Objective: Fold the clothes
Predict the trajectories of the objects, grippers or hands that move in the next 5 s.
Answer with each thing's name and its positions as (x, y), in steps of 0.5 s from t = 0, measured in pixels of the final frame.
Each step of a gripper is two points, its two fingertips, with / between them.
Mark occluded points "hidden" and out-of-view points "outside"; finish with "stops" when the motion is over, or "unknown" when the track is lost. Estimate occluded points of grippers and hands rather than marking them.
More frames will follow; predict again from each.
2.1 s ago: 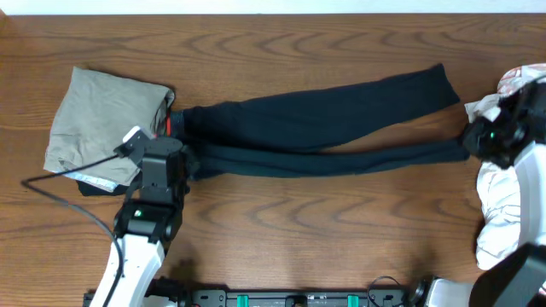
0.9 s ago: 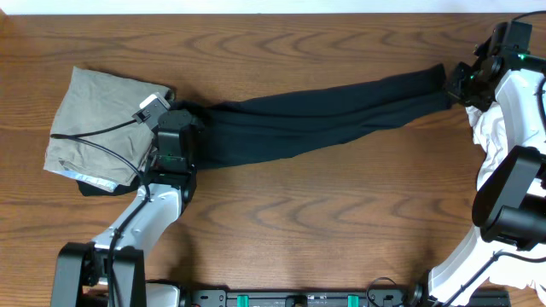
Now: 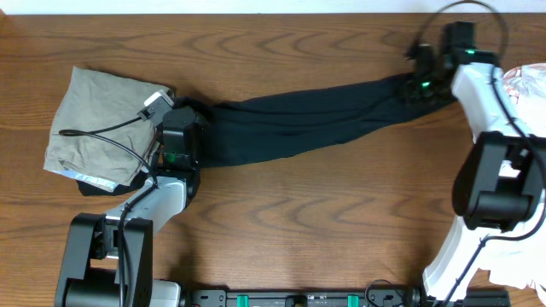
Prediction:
robot's right gripper: (392, 99)/(399, 98) (371, 115)/(383, 103) (373, 120)/(385, 103) (373, 117)/(381, 105) (376, 101)/(376, 101) (370, 82)/(386, 69) (397, 112)/(415, 96) (394, 115)/(409, 97) (407, 89)/(410, 87) (419, 68)/(441, 58) (420, 94)/(441, 92)

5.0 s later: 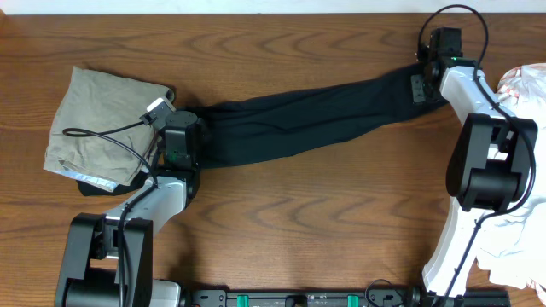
robot's left gripper: (181, 120)/(182, 119) (181, 120)/(182, 119) (181, 120)/(182, 119) (181, 120)/(182, 119) (181, 120)/(182, 119) (181, 120)/(182, 119) (181, 120)/(182, 119) (167, 111)/(184, 98) (182, 133)/(196, 125) (185, 140)/(199, 132) (185, 140)/(199, 132)
robot's right gripper: (420, 94)/(441, 92) (428, 92)/(447, 98) (436, 92)/(449, 99) (436, 89)/(446, 94) (443, 95)/(443, 95) (466, 97)/(466, 97) (465, 88)/(478, 94) (460, 91)/(473, 95) (457, 93)/(471, 97) (453, 92)/(476, 98) (438, 96)/(452, 99)

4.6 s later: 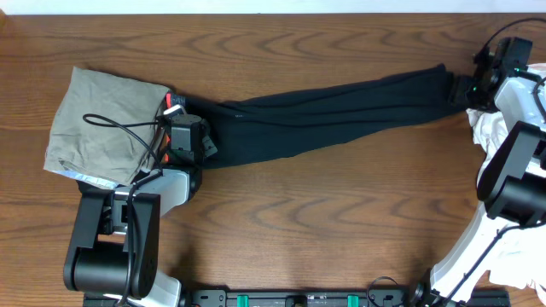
black leggings with red waistband: (302, 120) (301, 121) (322, 124) (340, 127) (330, 128) (321, 128) (317, 129) stops
robot's left gripper: (185, 140)/(199, 132) (185, 140)/(199, 132) (193, 134)/(206, 128) (200, 131)/(213, 125) (204, 131)/(218, 126) (205, 132)/(218, 126) (205, 133)/(218, 127) (204, 133)/(218, 127) (208, 127)/(222, 122) (213, 129)/(225, 124) (213, 129)/(225, 124)
robot's right gripper: (448, 96)/(471, 102) (439, 97)/(446, 99) (456, 108)/(456, 108) (506, 109)/(506, 109) (427, 101)/(427, 101) (364, 117)/(364, 117) (348, 127)/(353, 124) (351, 129)/(364, 121) (348, 138)/(356, 133) (342, 142)/(350, 138) (332, 146)/(349, 136)

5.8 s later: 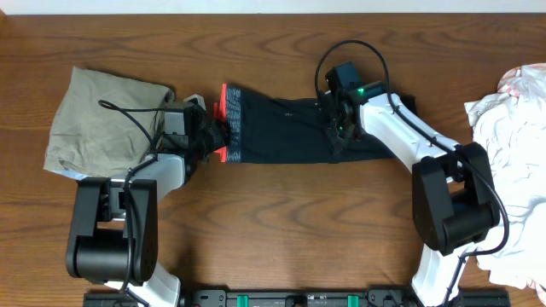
black leggings with red waistband: (314, 129) (314, 129) (314, 129) (314, 129) (312, 128) (312, 128) (314, 129) (315, 129) (316, 128) (308, 131) (303, 132)
robot's left gripper: (213, 132)/(226, 127) (213, 135)/(226, 130) (213, 135)/(226, 130) (213, 135)/(226, 130) (213, 135)/(226, 130) (213, 136)/(226, 130) (204, 128)/(233, 116) (220, 133)/(238, 125) (221, 119)/(222, 119) (217, 137)/(219, 136) (189, 152)/(213, 137)
robot's right gripper: (331, 143)/(348, 135) (332, 146)/(351, 137) (334, 145)/(346, 140) (339, 138)/(339, 138) (326, 133)/(326, 133) (328, 142)/(342, 134) (350, 126)/(364, 121) (355, 125)/(366, 120) (377, 109)/(388, 106) (387, 104)/(397, 101) (387, 107)/(397, 104)

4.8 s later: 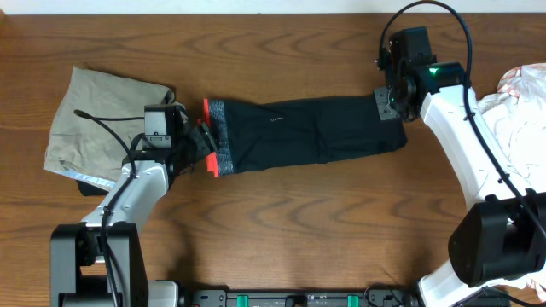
black leggings with red waistband: (303, 132) (303, 132) (305, 131) (308, 129) (310, 129) (309, 128) (297, 129) (264, 128) (277, 126) (296, 124) (305, 123)
robot's left gripper: (191, 149)/(214, 136) (198, 162)/(219, 143) (223, 153)/(233, 141) (226, 147)/(231, 142) (230, 142)/(230, 142) (229, 128)/(229, 128) (207, 141)/(207, 141) (176, 133)/(177, 133) (210, 119)/(210, 119) (258, 119)/(259, 119) (291, 99)/(292, 99)
robot's right gripper: (387, 106)/(398, 103) (385, 108)/(396, 106) (383, 110)/(394, 108) (383, 111)/(395, 108) (383, 112)/(395, 109) (383, 112)/(395, 110) (384, 116)/(396, 114) (392, 118)/(404, 116) (403, 114)/(418, 116) (408, 119)/(422, 123) (406, 126)/(421, 129)

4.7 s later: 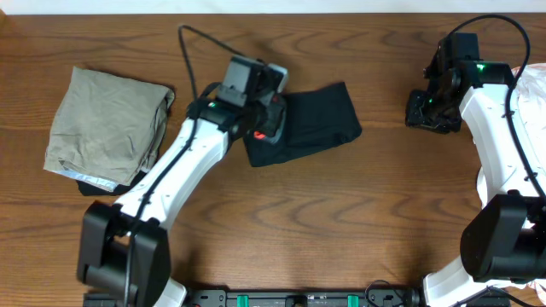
black leggings with red waistband: (301, 124) (307, 123) (313, 122) (314, 121) (313, 119) (315, 120) stops
robot's left gripper: (273, 111)/(274, 111) (301, 101)/(302, 101) (319, 94)/(320, 94) (328, 83)/(358, 100) (257, 103)/(281, 108) (241, 110)/(247, 111) (241, 111)/(247, 112) (242, 112)/(248, 113) (242, 112)/(248, 113) (239, 112)/(250, 113) (218, 82)/(239, 82)
robot's right gripper: (407, 122)/(422, 125) (406, 126)/(420, 130) (404, 129)/(418, 133) (402, 129)/(416, 133) (344, 124)/(350, 122) (319, 125)/(324, 123) (358, 120)/(363, 119) (349, 92)/(357, 90) (341, 88)/(349, 86) (327, 80)/(340, 78) (309, 61)/(323, 56)

